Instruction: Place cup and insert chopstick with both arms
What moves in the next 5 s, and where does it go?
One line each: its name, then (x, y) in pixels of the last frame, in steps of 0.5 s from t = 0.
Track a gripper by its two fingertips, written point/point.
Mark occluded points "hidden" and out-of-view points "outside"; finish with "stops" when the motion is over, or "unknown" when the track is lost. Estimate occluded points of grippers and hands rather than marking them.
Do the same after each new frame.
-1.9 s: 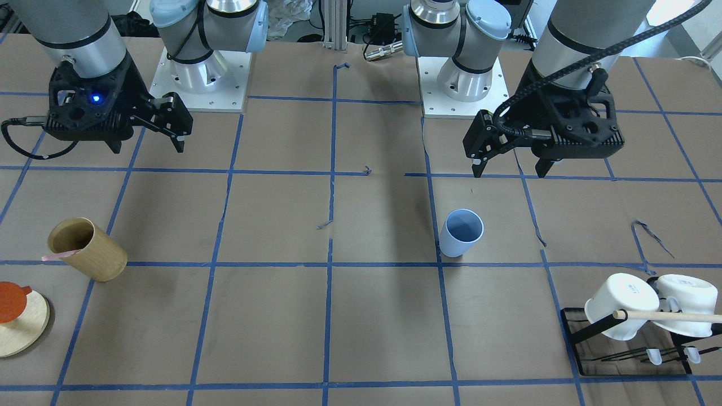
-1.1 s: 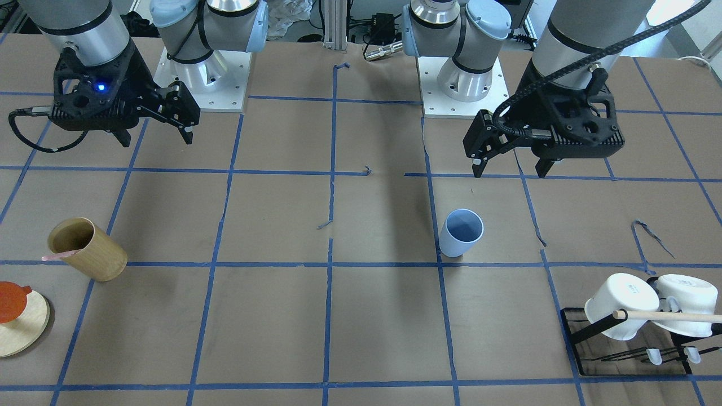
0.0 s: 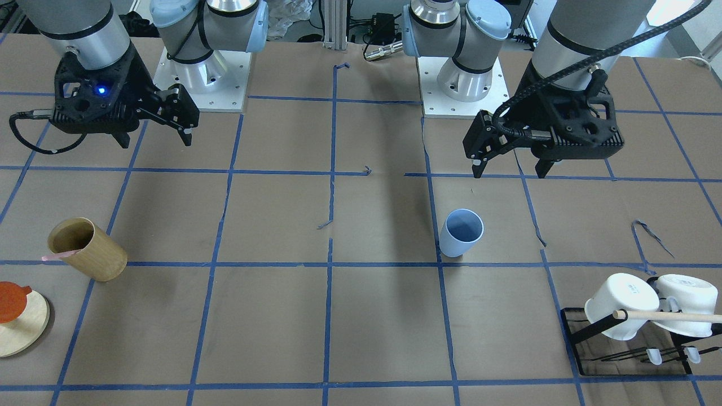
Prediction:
robot's left gripper: (536, 173)/(478, 174) (536, 173)/(478, 174) (535, 173)/(478, 174) (529, 189)/(474, 189) (521, 200)/(468, 201) (524, 202)/(476, 202) (526, 203)/(480, 202) (513, 212)/(470, 212) (503, 218)/(464, 218) (493, 222)/(466, 222) (476, 227)/(472, 227)
robot's right gripper: (188, 142)/(131, 144) (187, 142)/(131, 144) (169, 148)/(112, 149) (110, 168)/(53, 175) (98, 211)/(39, 216) (96, 244)/(40, 248) (85, 252)/(47, 254) (69, 256)/(54, 257) (66, 256)/(51, 257) (54, 258)/(47, 258) (45, 257)/(38, 257)

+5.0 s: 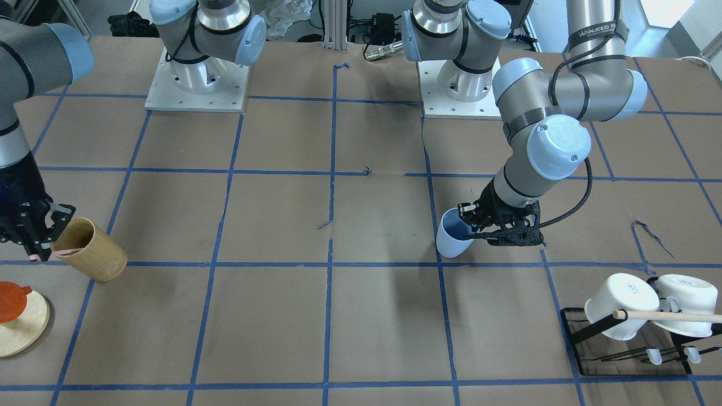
light blue cup: (456, 232) (397, 253) (350, 271) (331, 278) (319, 284) (327, 289) (334, 293) stops
pink chopstick: (63, 253) (52, 239) (49, 229) (65, 226) (89, 225) (131, 227) (174, 229) (220, 242) (266, 255) (307, 267) (314, 273)
robot's left gripper: (476, 227)/(472, 227) (434, 236)/(432, 237) (361, 258)/(359, 259) (338, 262)/(336, 263) (340, 270)/(338, 271) (350, 275)/(348, 276) (367, 273)/(338, 284) (437, 263)/(389, 275) (504, 216)/(449, 222) (508, 200)/(450, 204) (506, 198)/(449, 201)
robot's right gripper: (45, 257)/(38, 257) (22, 247)/(15, 247) outside outside (78, 233)/(71, 232) (150, 237)/(144, 236) (153, 235)/(147, 234) (183, 243)/(177, 242) (252, 253)/(245, 253) (301, 264)/(294, 264) (317, 270)/(310, 269)

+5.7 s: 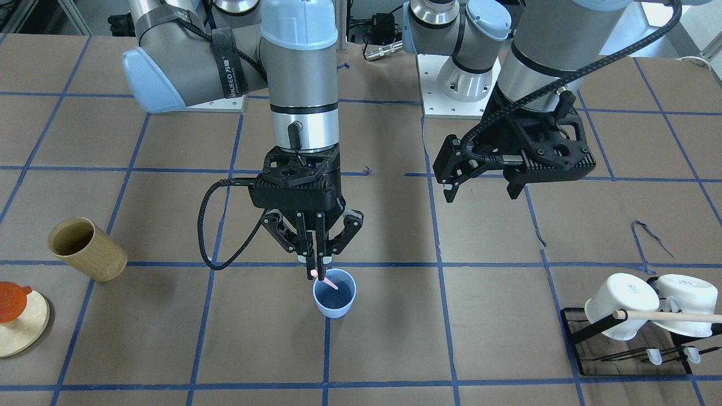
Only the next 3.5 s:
pink chopstick: (325, 281) (323, 290) (321, 300) stops
robot's left gripper: (508, 194)/(451, 198) (514, 182)/(457, 185) (518, 163)/(463, 166) stops
robot's right gripper: (320, 276)/(313, 276) (334, 268)/(290, 267) (298, 230)/(237, 224) (235, 191)/(178, 185) (212, 158)/(154, 155) (190, 144)/(132, 144) (180, 137)/(123, 136) (180, 136)/(123, 135)

